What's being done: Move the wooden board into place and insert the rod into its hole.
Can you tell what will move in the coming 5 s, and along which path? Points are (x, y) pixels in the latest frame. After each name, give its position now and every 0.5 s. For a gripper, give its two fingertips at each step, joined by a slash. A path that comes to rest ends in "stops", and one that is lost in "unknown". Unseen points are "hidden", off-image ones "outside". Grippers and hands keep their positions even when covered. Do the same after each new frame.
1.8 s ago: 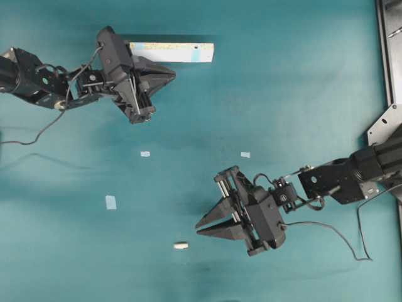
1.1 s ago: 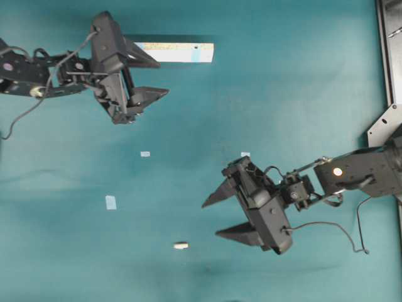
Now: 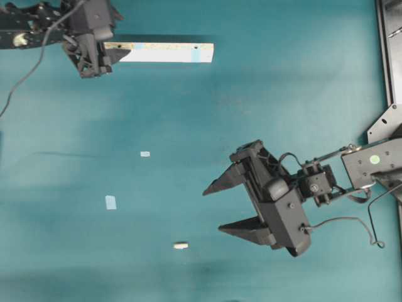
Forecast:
long white wooden board: (158, 52) (158, 52) (159, 53) (160, 51) (180, 64) (225, 104) (248, 127) (257, 138) (265, 149) (266, 151) (266, 152)
robot's left gripper: (123, 12)/(134, 55) (137, 23)/(145, 62) (145, 33)/(151, 71) (150, 47)/(152, 58) (159, 50)/(163, 62) (200, 98)/(202, 111) (249, 128)/(250, 140) (257, 145)/(259, 157) (259, 147)/(261, 159) (262, 149)/(263, 161) (259, 147)/(261, 164)
robot's right gripper: (224, 236)/(206, 191) (229, 232)/(210, 187) (230, 231)/(211, 187) (227, 232)/(210, 185) (232, 230)/(214, 178) (234, 227)/(216, 170) (236, 225)/(218, 166) stops

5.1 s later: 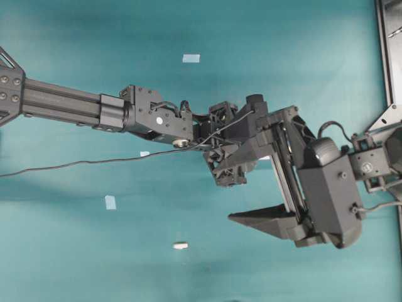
robot's left gripper: (259, 141)/(262, 169) (244, 138)/(249, 172) (222, 138)/(225, 170) (225, 137)/(228, 170) stops
robot's right gripper: (236, 225)/(218, 167) (236, 225)/(218, 167) (236, 225)/(219, 167) (236, 223)/(219, 168) (227, 243)/(212, 192) (208, 257)/(199, 209) (188, 262)/(186, 217) (176, 267)/(175, 224) (169, 263)/(169, 228) (172, 259)/(172, 231) (174, 258)/(175, 232)

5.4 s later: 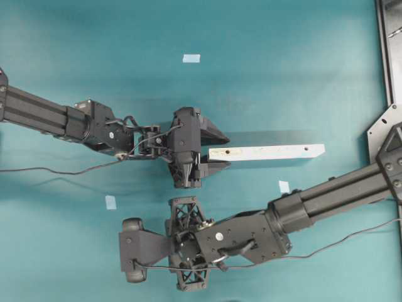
short wooden rod: hidden hidden hidden hidden (167, 184) (185, 171) (207, 154) (230, 137) (226, 141) (222, 146) (220, 147)
robot's left gripper: (227, 135)/(228, 167) (227, 135)/(228, 167) (227, 135)/(228, 167) (227, 135)/(228, 167) (227, 135)/(228, 167) (228, 134)/(229, 167) (228, 140)/(229, 159) (228, 141)/(229, 159) stops
robot's right gripper: (173, 256)/(173, 238) (173, 257)/(174, 247) (170, 251)/(170, 247) (154, 221)/(154, 217) (155, 198)/(154, 193) (209, 154)/(209, 149) (247, 129)/(246, 125) (242, 132)/(241, 128) (229, 143)/(228, 139) (227, 147)/(227, 143) (224, 148)/(223, 145)

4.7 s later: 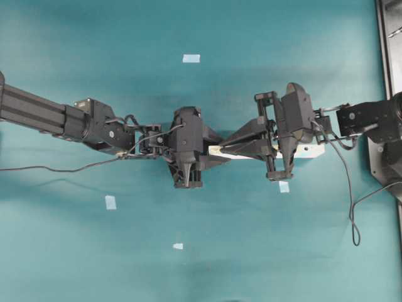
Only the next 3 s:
robot's right gripper: (225, 148)/(225, 144) (223, 148)/(223, 145) (227, 148)/(227, 145) (233, 149)/(232, 146) (233, 152)/(233, 148) (233, 154)/(233, 145) (241, 160)/(240, 123)

